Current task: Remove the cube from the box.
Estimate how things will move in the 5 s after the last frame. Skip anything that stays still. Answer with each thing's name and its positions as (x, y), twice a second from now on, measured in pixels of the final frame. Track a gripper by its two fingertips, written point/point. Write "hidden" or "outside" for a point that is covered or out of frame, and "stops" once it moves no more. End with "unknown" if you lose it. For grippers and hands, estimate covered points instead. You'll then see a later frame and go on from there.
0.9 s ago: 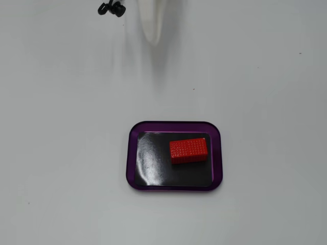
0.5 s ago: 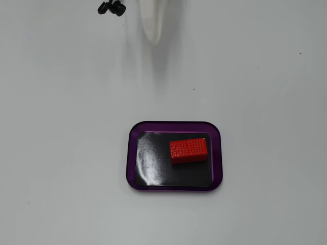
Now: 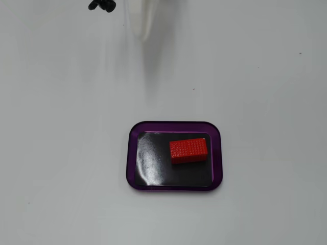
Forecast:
red studded block: (189, 151) (189, 151) (189, 151) (189, 151) (189, 151) (189, 151) (188, 149) (188, 144) (191, 131) (194, 38) (187, 49)
white robot gripper: (139, 37)/(144, 40) (134, 10)/(138, 17) (171, 49)/(173, 59) (196, 84)/(195, 90) (201, 116)/(197, 109) (204, 155)/(199, 138) (188, 157)/(186, 141) (176, 155)/(176, 141) (176, 143)/(176, 130) (172, 43)/(173, 40) (172, 57)/(171, 52)

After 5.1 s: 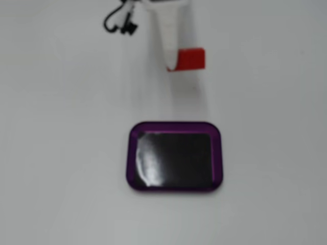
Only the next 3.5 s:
red studded block: (185, 60) (182, 69) (182, 76) (183, 93) (185, 104) stops
white robot gripper: (172, 69)/(171, 62) (169, 79)/(169, 70) (169, 79)/(169, 72) (169, 77)/(169, 72) (169, 73)/(169, 69) outside (144, 31)/(155, 39) (149, 37)/(156, 42)

